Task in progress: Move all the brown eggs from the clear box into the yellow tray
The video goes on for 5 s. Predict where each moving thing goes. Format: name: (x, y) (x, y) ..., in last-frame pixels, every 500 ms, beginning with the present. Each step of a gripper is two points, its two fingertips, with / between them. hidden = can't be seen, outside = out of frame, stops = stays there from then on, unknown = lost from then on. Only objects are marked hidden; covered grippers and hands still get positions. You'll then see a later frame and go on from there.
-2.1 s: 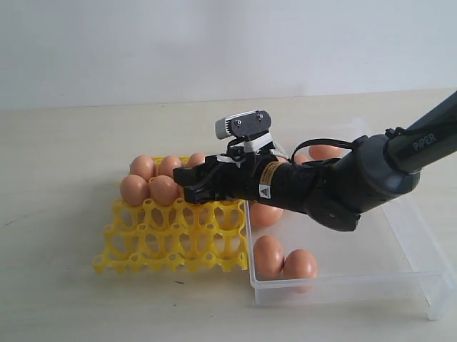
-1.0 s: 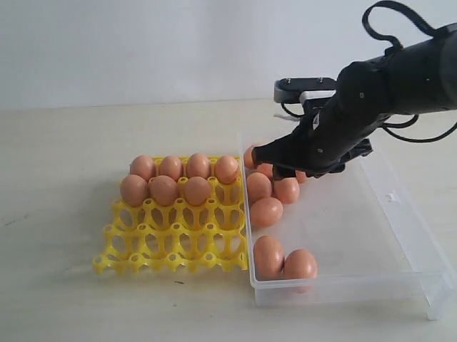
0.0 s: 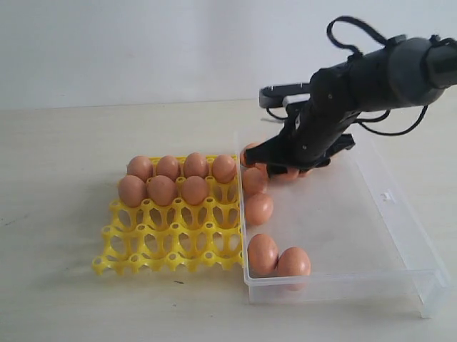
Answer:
brown egg: (287, 169) (231, 105) (228, 138) (226, 171) (224, 190) stops
brown egg: (258, 209) (258, 209) (258, 209) (258, 209) (258, 209) (258, 209) (258, 209) (258, 209) (261, 210) (264, 212) (215, 147)
robot's right gripper: (268, 173)/(296, 169) (213, 120)/(240, 111) (197, 159)/(221, 146) (201, 168)/(224, 155) (210, 150)/(228, 141) (289, 145)/(290, 145) (269, 196)/(305, 210) (263, 197)/(297, 214) (247, 192)/(280, 208) (248, 202)/(276, 214) (155, 135)/(185, 125)

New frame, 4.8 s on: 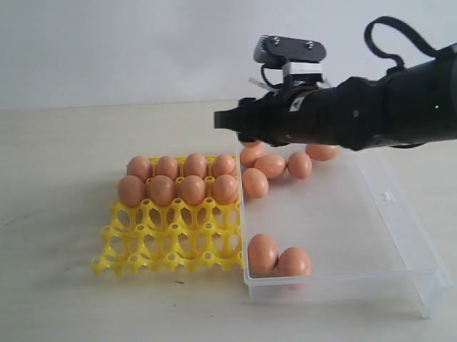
brown egg: (250, 134) (162, 168) (125, 192) (123, 211) (125, 216) stops
brown egg: (263, 254) (263, 254) (263, 254) (263, 254) (263, 254) (263, 254) (267, 253) (265, 219) (242, 172) (200, 193) (158, 214)
robot's right gripper: (231, 124)/(261, 125) (119, 177)/(146, 163) (101, 191)/(126, 179) (92, 193)/(117, 182) (109, 160)/(116, 158) (281, 192)/(302, 188) (246, 247)/(283, 247) (244, 250)/(276, 247) (178, 138)/(208, 128) (137, 194)/(165, 181) (147, 189)/(173, 179)

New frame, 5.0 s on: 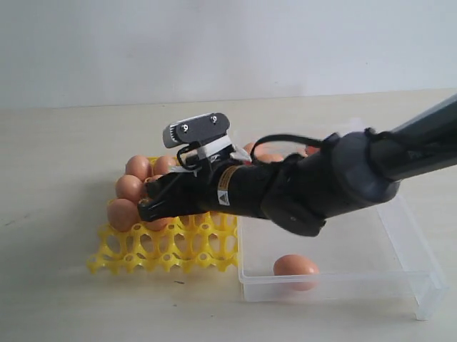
brown egg: (296, 272) (296, 272) (296, 273) (297, 276) (295, 272) (293, 249) (293, 245) (300, 246) (302, 247) (300, 242) (297, 230)
brown egg: (322, 150) hidden hidden (328, 151) hidden (333, 151) (331, 152) (329, 153) (329, 153) (329, 153) hidden
brown egg: (252, 154) (252, 154) (252, 154) (262, 151) (266, 152) hidden (270, 147) hidden (271, 147) stops
brown egg: (268, 165) (268, 165) hidden hidden hidden hidden hidden hidden hidden hidden (286, 165)
brown egg: hidden (253, 182) (253, 182) (252, 180) (252, 180) (261, 168) stops
clear plastic box: (330, 218) (330, 218) (330, 218) (330, 218) (330, 216) (331, 209) stops
robot's right gripper: (147, 189)/(173, 179) (296, 181)/(303, 176) (282, 276)/(310, 244) (274, 295)/(299, 264) (267, 279)/(292, 248) (263, 250)/(288, 221) (266, 219)/(291, 192) (274, 245)/(296, 215) (277, 253)/(298, 223) (271, 233)/(301, 209) (277, 235)/(302, 204)

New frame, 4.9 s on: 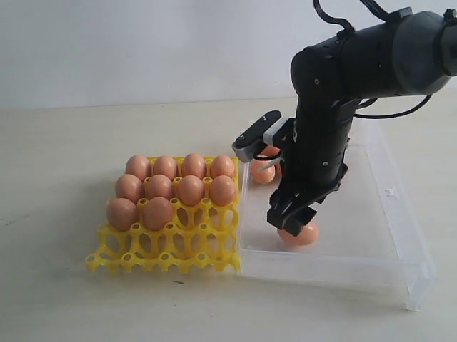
brown egg: (298, 231) (289, 225) (213, 122) (179, 167) (181, 182) (184, 199) (186, 213) stops
robot's right gripper: (289, 232)/(313, 201) (278, 245)/(295, 221) (209, 146)/(234, 126) (168, 183)/(196, 168) (169, 199)/(197, 185) (168, 192)/(199, 176) (196, 147)/(224, 125) (216, 135)/(241, 109) (212, 127)/(237, 101) (201, 109)/(226, 82) (205, 116)/(230, 88)

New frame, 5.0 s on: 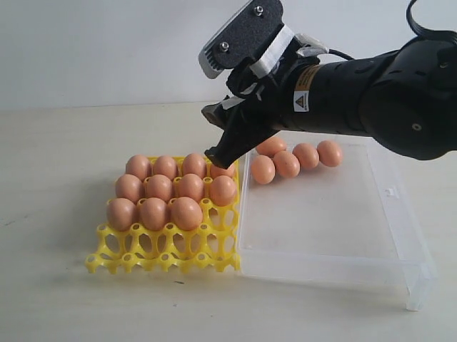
brown egg: (329, 153) (329, 153) (329, 153) (329, 153) (329, 153) (329, 153) (329, 153) (332, 153) (335, 154) (338, 131) (247, 131)
robot's right gripper: (205, 116)/(230, 88) (203, 113)/(228, 85) (203, 111)/(229, 86) (296, 117)/(320, 115) (319, 119)/(343, 117) (328, 115)/(359, 110) (330, 133)/(360, 129) (310, 139)/(346, 134) (314, 149)/(348, 145) (319, 148)/(345, 145) (223, 124)/(252, 117)

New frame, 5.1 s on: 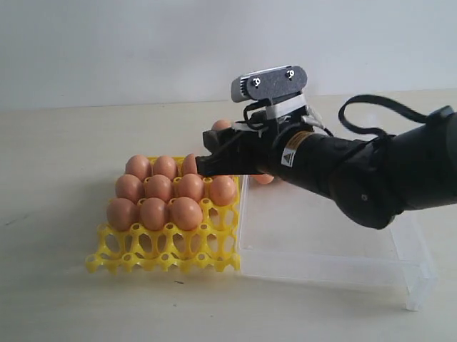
brown egg: (224, 133) (214, 178) (217, 192) (219, 205) (221, 213) (221, 213) (221, 213) hidden hidden hidden (221, 213)
brown egg: hidden (306, 156) (306, 156) (306, 156) (306, 156) (308, 153) (311, 147) hidden hidden (97, 231) (110, 239)
robot's right gripper: (207, 139)/(236, 130) (198, 180)/(225, 172) (193, 196)/(221, 187) (229, 134)/(250, 126) (319, 124)/(345, 116) (292, 160)/(317, 151) (274, 123)/(300, 117) (103, 175)/(136, 157) (77, 236)/(111, 219) (75, 227)/(108, 208) (95, 204)/(118, 190)

